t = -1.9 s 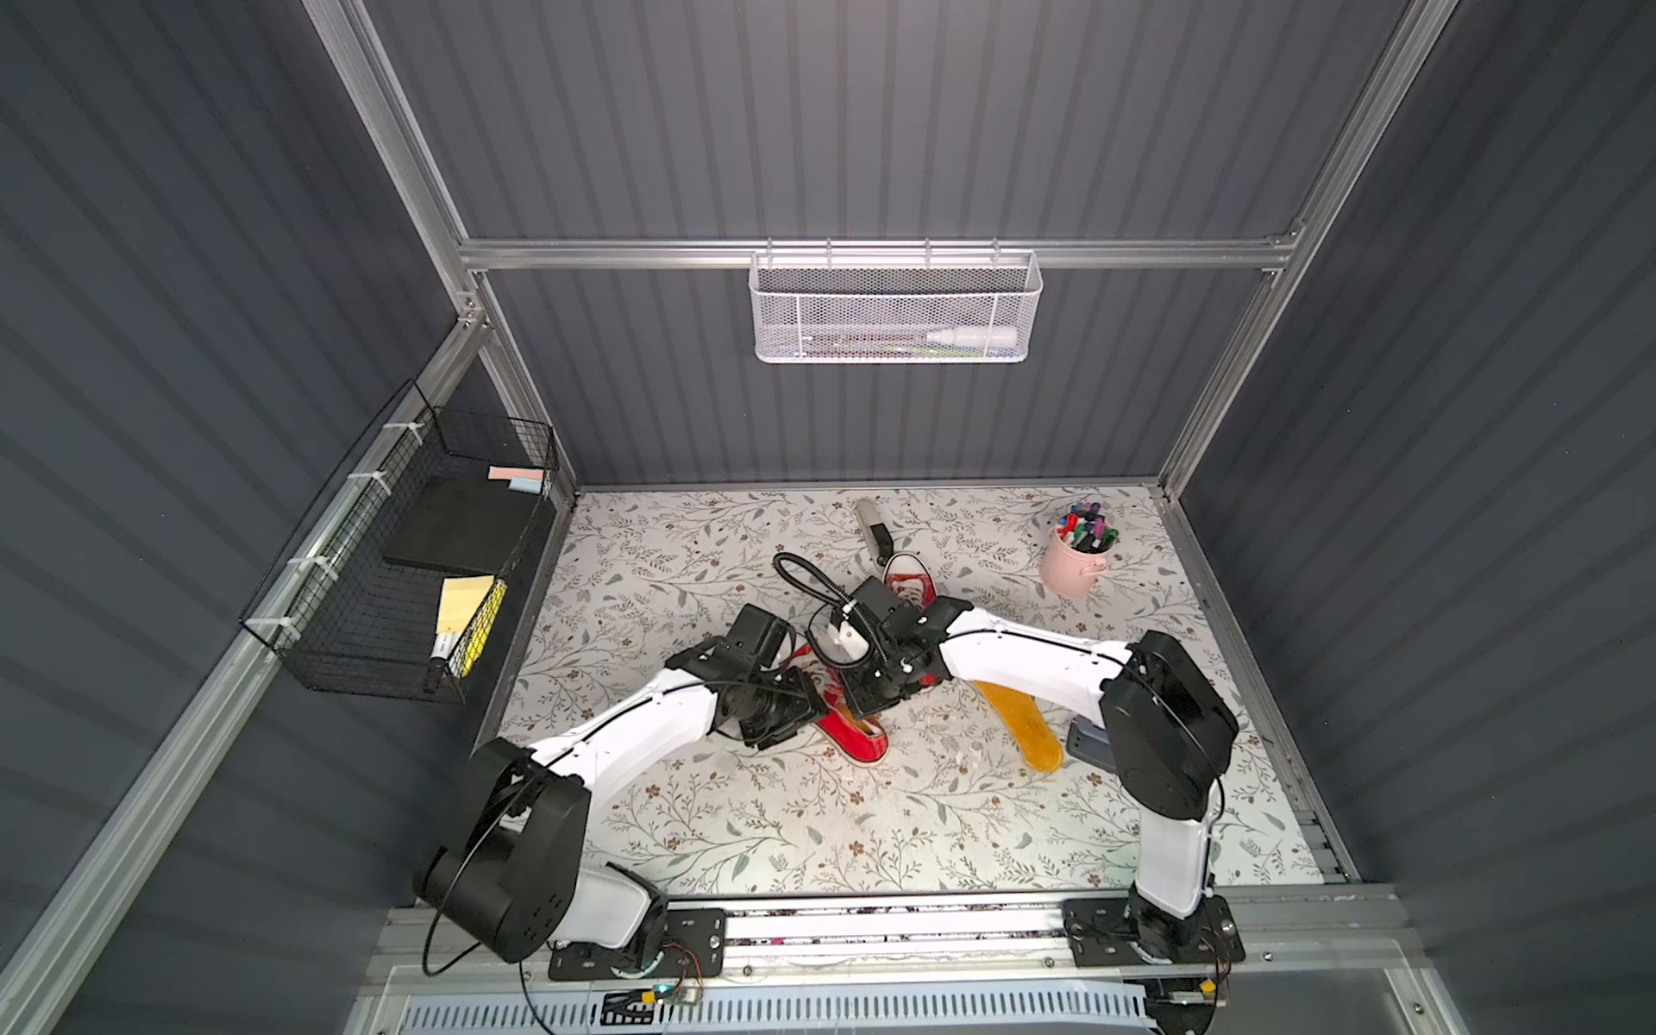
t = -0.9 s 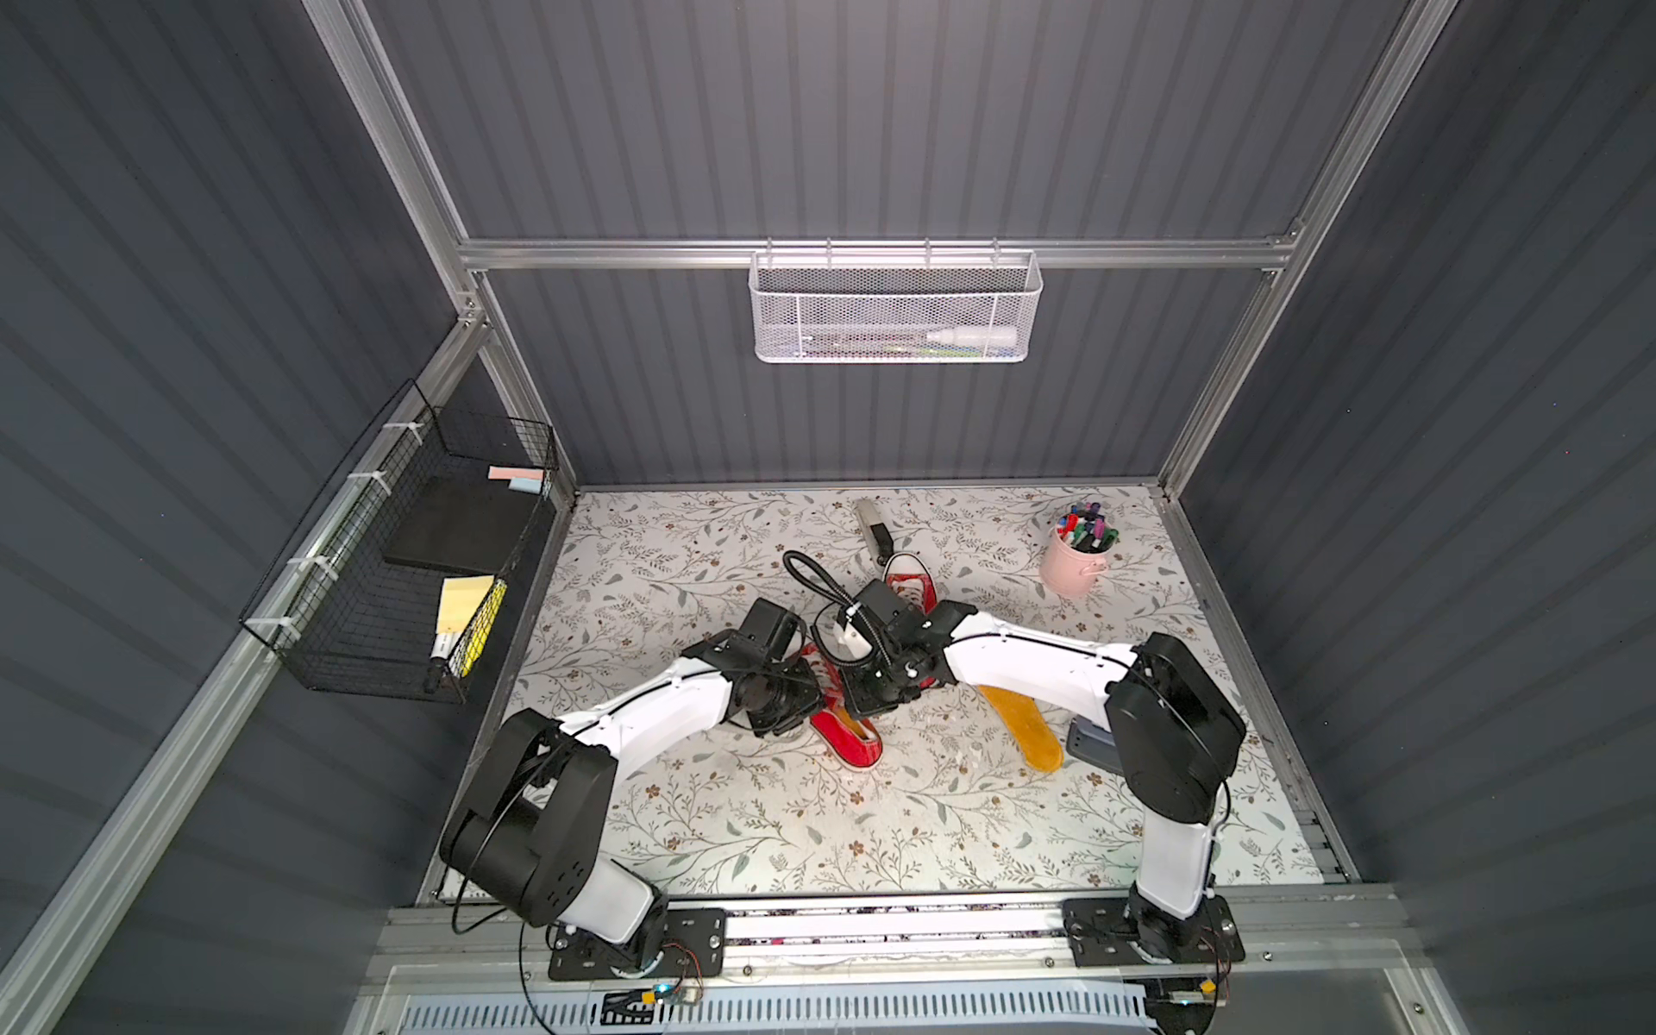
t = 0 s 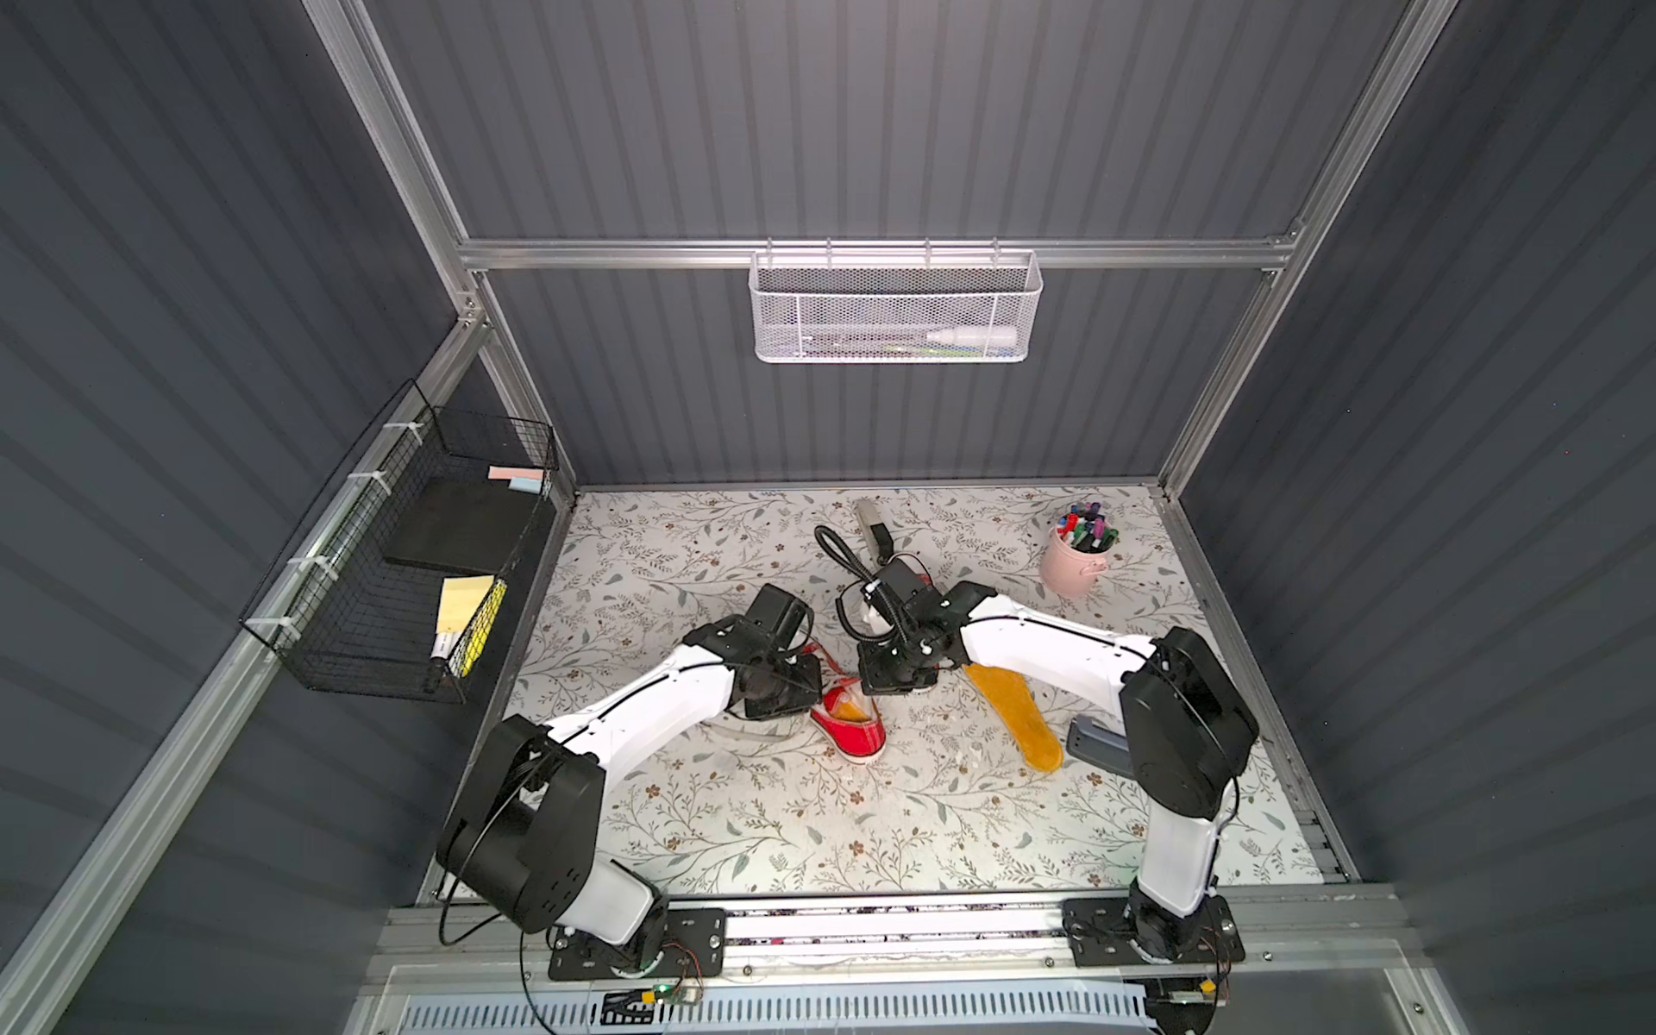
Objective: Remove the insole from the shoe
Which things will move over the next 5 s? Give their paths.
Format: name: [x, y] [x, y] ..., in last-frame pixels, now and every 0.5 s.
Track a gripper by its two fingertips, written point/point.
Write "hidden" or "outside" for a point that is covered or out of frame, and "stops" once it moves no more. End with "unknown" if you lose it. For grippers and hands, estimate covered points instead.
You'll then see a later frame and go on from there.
robot's right gripper: [869, 686]/[869, 686] [845, 698]/[873, 695] [824, 672]/[850, 693] [813, 679]/[835, 706] [811, 681]/[834, 710] [809, 682]/[831, 712] [804, 682]/[825, 712] [799, 669]/[815, 700] [802, 663]/[820, 691] [841, 669]/[855, 674] [836, 693]/[864, 686]

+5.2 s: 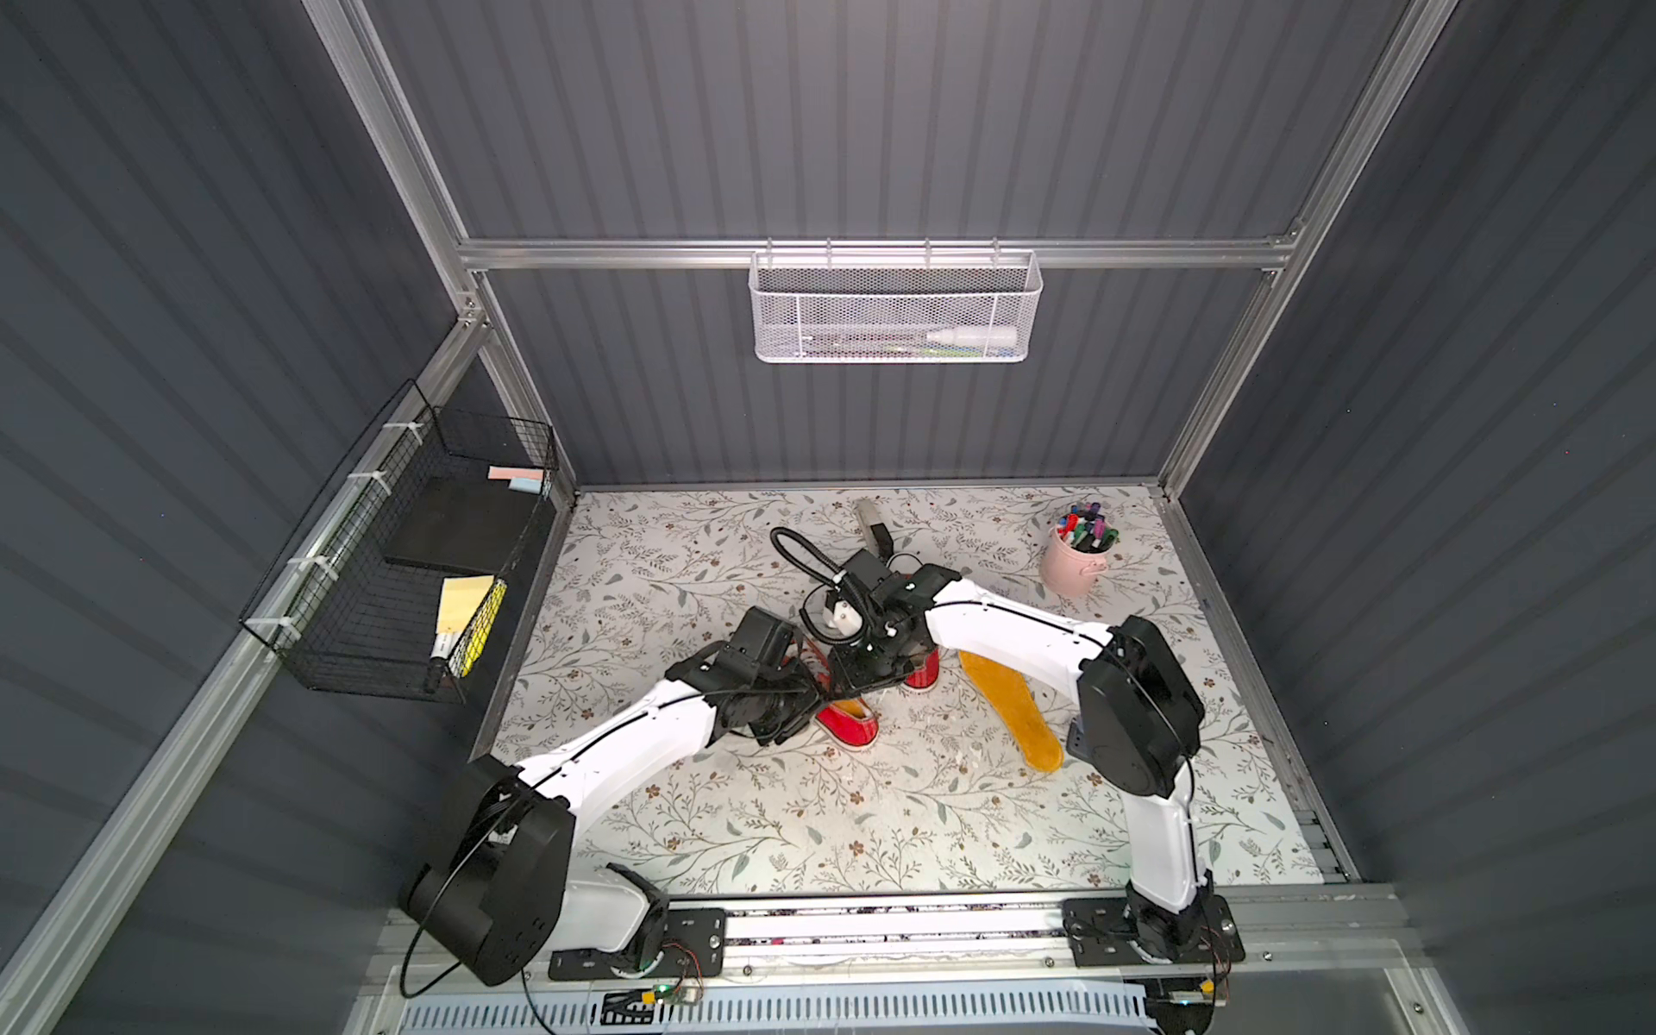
robot's left gripper: [808, 718]/[830, 698] [821, 718]/[837, 702] [824, 708]/[825, 707] [829, 709]/[830, 709] [835, 711]/[836, 711] [833, 709]/[834, 709] [826, 712]/[830, 711] [783, 709]/[817, 701] [802, 749]/[847, 757] [797, 750]/[833, 757] [797, 749]/[830, 754]
robot's right gripper: [833, 696]/[857, 689] [844, 699]/[845, 699] [872, 699]/[873, 699] [876, 709]/[886, 710] [856, 707]/[865, 707] [846, 720]/[869, 721] [851, 731]/[863, 731] [848, 727]/[849, 727] [831, 713]/[831, 714] [825, 701]/[825, 701] [844, 692]/[844, 692]

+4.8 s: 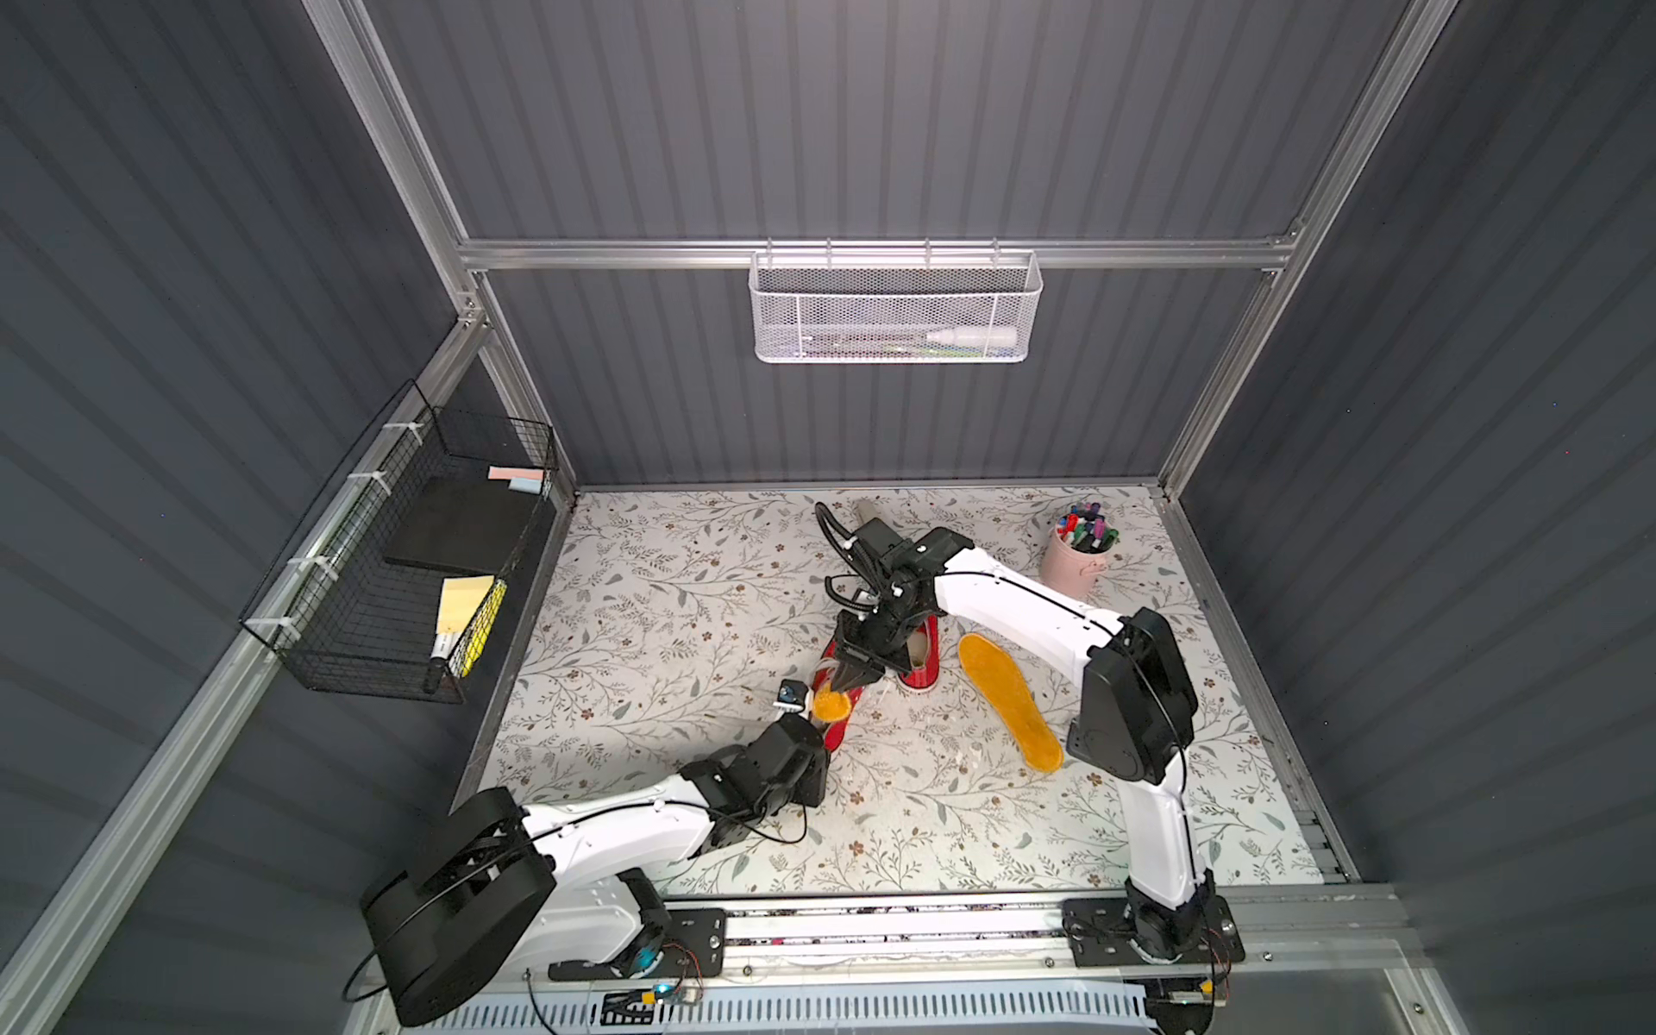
red sneaker: [833, 699] [838, 701] [841, 704] [843, 706] [850, 689] [859, 668] [864, 644] [872, 631] stops
orange insole: [833, 696] [846, 709] [856, 712] [856, 712] [920, 727] [999, 745] [1017, 737] [978, 724] [968, 736] stops
robot's left gripper: [796, 751]/[827, 756] [794, 759]/[844, 767] [809, 742]/[850, 741] [802, 744]/[837, 736] [816, 733]/[826, 729] [831, 703]/[833, 702] [841, 676]/[843, 675] [848, 660]/[850, 659] [841, 651]/[865, 645] [823, 639]/[859, 629] [829, 666]/[865, 655]
robot's right gripper: [833, 692]/[833, 692] [853, 713]/[854, 713] [863, 723]/[863, 723] [862, 720]/[862, 720] [910, 726]/[910, 726] [1014, 754]/[1014, 754] [1036, 757]/[1036, 757] [993, 736]/[993, 736] [986, 767]/[997, 765] [973, 734]/[1012, 733] [909, 634]/[944, 641]

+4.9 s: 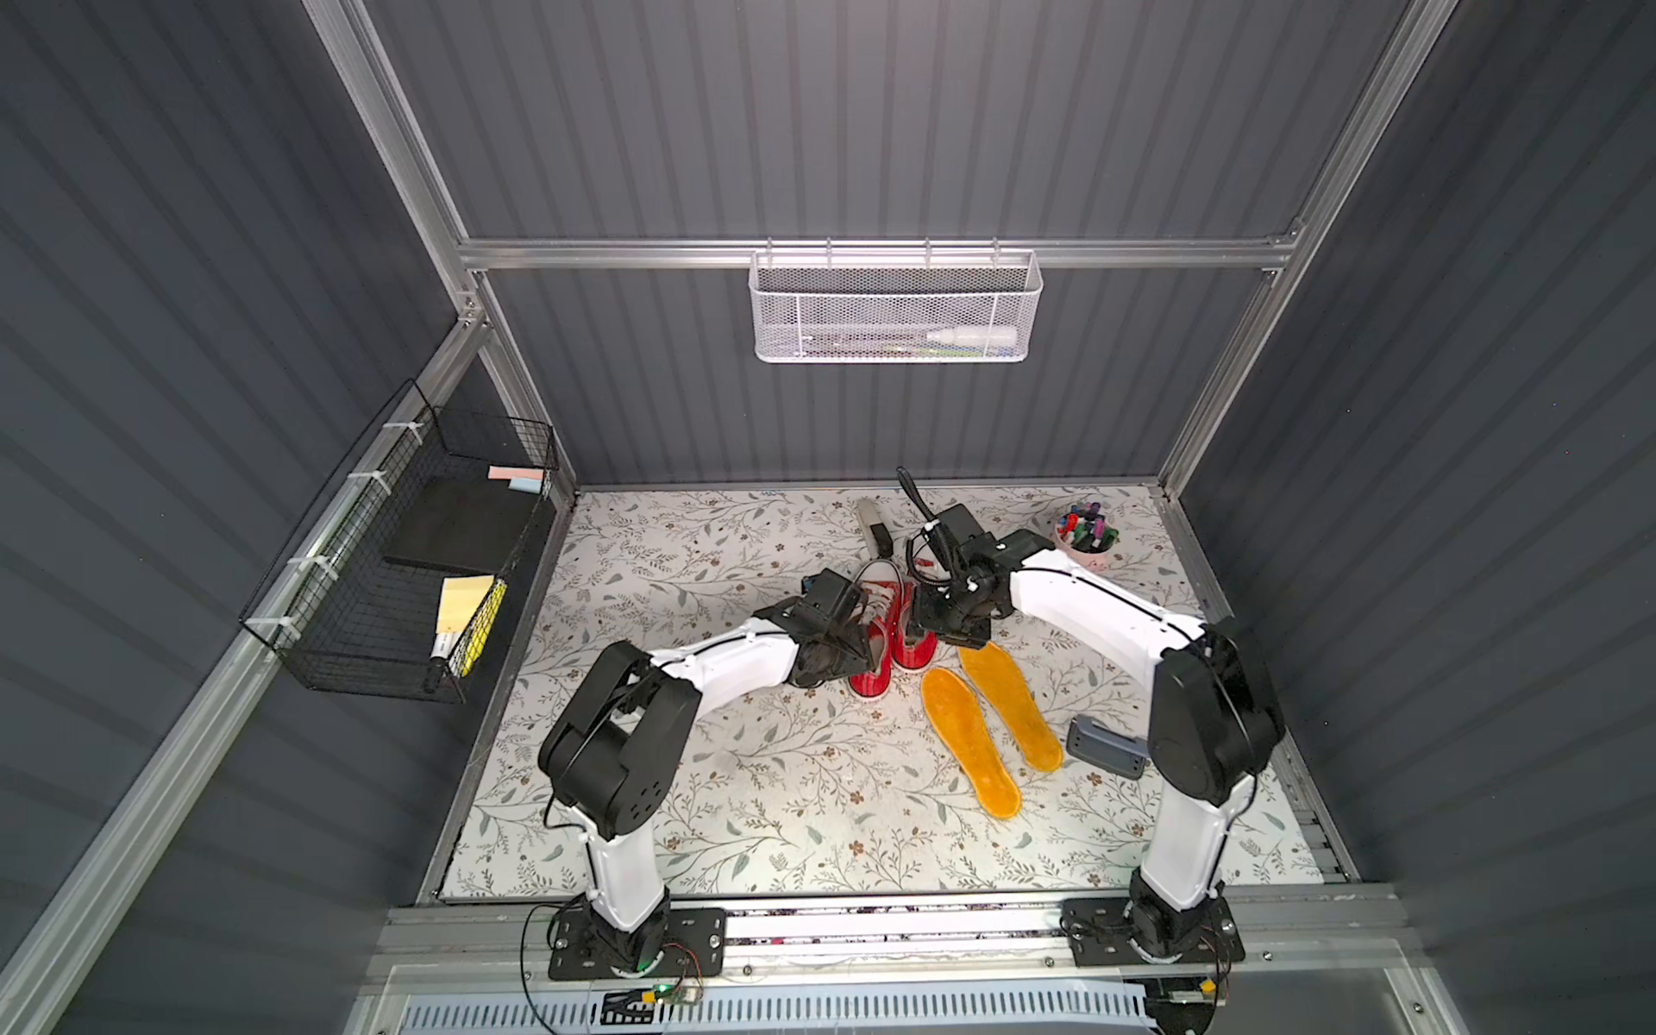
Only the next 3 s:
red sneaker: [872, 629] [852, 627] [831, 625] [815, 624] stops
red sneaker: [916, 608] [899, 617] [883, 627] stops
robot's left gripper: [826, 665]/[865, 654] [844, 650]/[853, 647] [798, 647]/[801, 646] [795, 648]/[805, 645] [745, 615]/[802, 597] [640, 647]/[702, 633] [658, 648]/[717, 643]
robot's right gripper: [908, 632]/[945, 639] [920, 635]/[923, 636] [884, 661]/[885, 661] [883, 659]/[886, 659] [939, 632]/[970, 627] [1074, 653]/[1134, 658] [1067, 637]/[1127, 643]

